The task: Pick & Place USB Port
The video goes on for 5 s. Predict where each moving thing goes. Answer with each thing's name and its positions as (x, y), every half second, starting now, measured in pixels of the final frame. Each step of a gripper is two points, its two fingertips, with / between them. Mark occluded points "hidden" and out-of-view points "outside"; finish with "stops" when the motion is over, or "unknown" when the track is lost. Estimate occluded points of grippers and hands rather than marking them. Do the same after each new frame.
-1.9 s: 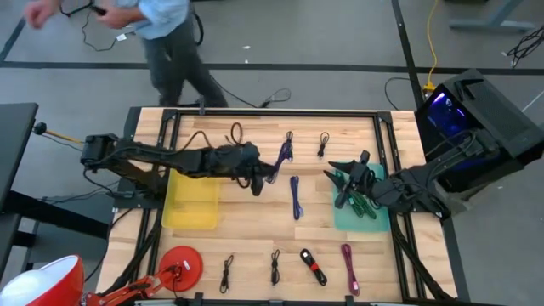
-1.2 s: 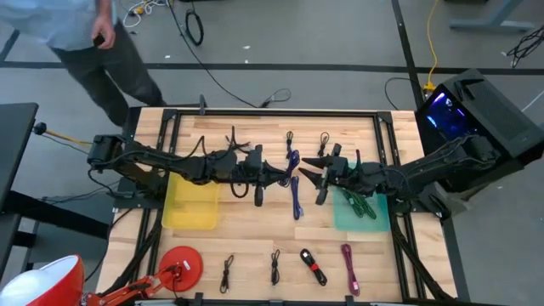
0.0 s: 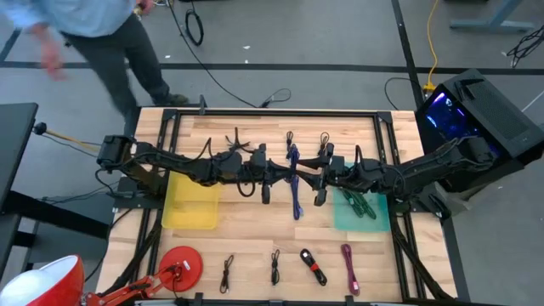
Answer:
dark blue cable bundle: (294, 165) (294, 166) (295, 168) (295, 169) (337, 162) (364, 187) stops
robot's left gripper: (293, 173)/(293, 174) (293, 173)/(293, 173) (293, 174)/(293, 174) (293, 176)/(293, 179) (288, 178)/(289, 184) (282, 179)/(282, 185) (281, 179)/(282, 185) (281, 179)/(282, 185) (278, 193)/(279, 199) (270, 216)/(271, 223) (266, 222)/(266, 229)
robot's right gripper: (294, 170)/(296, 161) (293, 170)/(295, 162) (291, 168)/(292, 163) (293, 165)/(293, 165) (333, 161)/(333, 160) (356, 187)/(356, 187) (358, 197)/(360, 196) (343, 200)/(349, 194) (330, 255)/(329, 250) (325, 302)/(325, 301) (346, 293)/(346, 293)

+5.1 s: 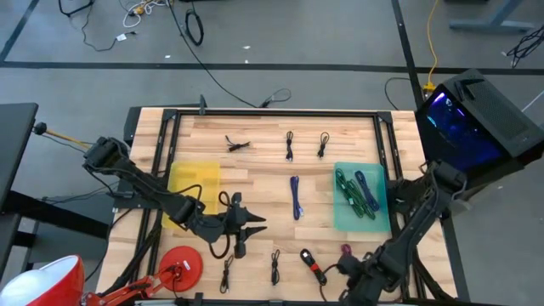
maroon cable bundle: (350, 269) (350, 269) (350, 269) (350, 270) (350, 271) (351, 259) (354, 229) (359, 203) (366, 191) (362, 190) (343, 196)
robot's right gripper: (353, 289)/(353, 289) (357, 288)/(360, 285) (350, 276)/(356, 269) (348, 274)/(355, 267) (352, 269)/(353, 268) (341, 276)/(341, 276) (337, 244)/(337, 244) (361, 204)/(361, 204) (368, 191)/(368, 191) (364, 190)/(366, 190) (347, 188)/(354, 184)

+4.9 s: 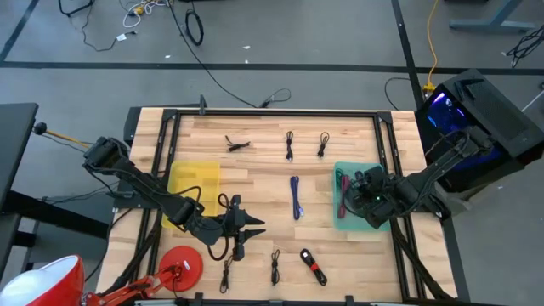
dark blue cable bundle: (296, 197) (296, 197) (296, 197) (296, 197) (296, 197) (293, 197) (291, 197) (297, 192) (333, 184) (356, 189) (358, 197)
robot's right gripper: (354, 187)/(361, 184) (319, 193)/(323, 188) (304, 195)/(307, 191) (296, 194)/(300, 191) (295, 197)/(298, 194) (292, 199)/(295, 196) (294, 202)/(295, 201) (293, 195)/(294, 195) (334, 182)/(334, 182) (360, 188)/(360, 187) (359, 197)/(360, 196)

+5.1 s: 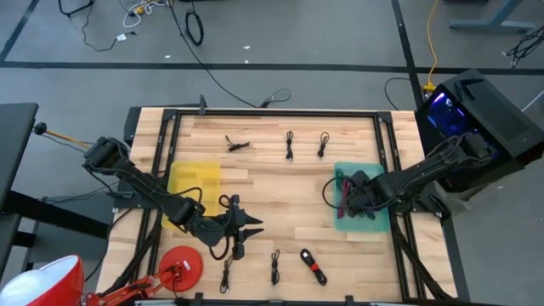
small black USB cable: (323, 144) (323, 144) (323, 144) (323, 144) (323, 144) (322, 144) (320, 146) (300, 151) (293, 178) (298, 212) (295, 218)
robot's left gripper: (263, 223)/(264, 230) (263, 223)/(264, 230) (263, 223)/(264, 229) (265, 218)/(266, 225) (267, 214)/(268, 221) (267, 213)/(268, 220) (266, 213)/(267, 220) (266, 211)/(267, 218) (273, 208)/(274, 215) (287, 215)/(286, 222) (294, 207)/(293, 214)
robot's right gripper: (358, 198)/(362, 196) (353, 197)/(360, 193) (334, 169)/(339, 166) (323, 143)/(328, 141) (324, 142)/(329, 140) (321, 147)/(326, 145) (315, 150)/(320, 149) (301, 155)/(302, 155) (295, 182)/(295, 181) (298, 216)/(298, 215) (295, 222)/(295, 221)

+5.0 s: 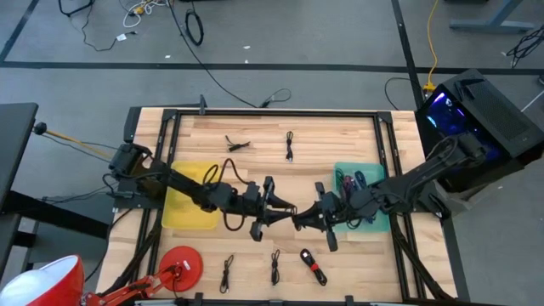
small black USB cable: (295, 218) (292, 216) (292, 216) (286, 203) (250, 193) (206, 187) (190, 188) (191, 191) (195, 192) stops
robot's left gripper: (294, 207)/(293, 214) (293, 212)/(291, 219) (293, 215)/(292, 216) (295, 207)/(295, 207) (254, 189)/(254, 189) (209, 182)/(209, 182) (185, 185)/(185, 185) (184, 186)/(185, 186) (194, 179)/(199, 181) (235, 200)/(237, 205) (242, 206)/(244, 210)
robot's right gripper: (295, 222)/(295, 221) (292, 216)/(292, 215) (291, 216)/(291, 214) (295, 222)/(294, 214) (303, 220)/(302, 213) (303, 220)/(303, 214) (303, 220)/(303, 214) (304, 222)/(304, 216) (303, 220)/(303, 214) (300, 200)/(302, 194) (290, 162)/(294, 158)

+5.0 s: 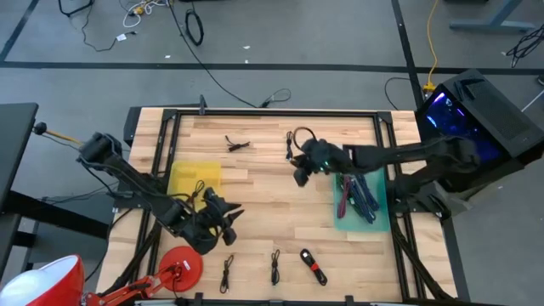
small black USB cable: (289, 146) (289, 146) (289, 146) (289, 146) (289, 147) (283, 148) (280, 161) (277, 182) (277, 197) (277, 203) (275, 204)
robot's left gripper: (242, 206)/(244, 210) (244, 204)/(246, 208) (245, 201)/(247, 206) (245, 202)/(247, 206) (245, 202)/(247, 206) (245, 202)/(247, 206) (245, 202)/(247, 206) (250, 198)/(253, 203) (268, 217)/(268, 224) (274, 212)/(273, 219) (281, 209)/(280, 216)
robot's right gripper: (290, 162)/(294, 158) (284, 152)/(287, 150) (284, 146)/(289, 142) (286, 151)/(290, 147) (287, 157)/(292, 153) (289, 159)/(292, 157) (283, 168)/(284, 168) (280, 183)/(280, 183) (293, 209)/(293, 209) (289, 215)/(289, 214) (284, 217)/(284, 217)

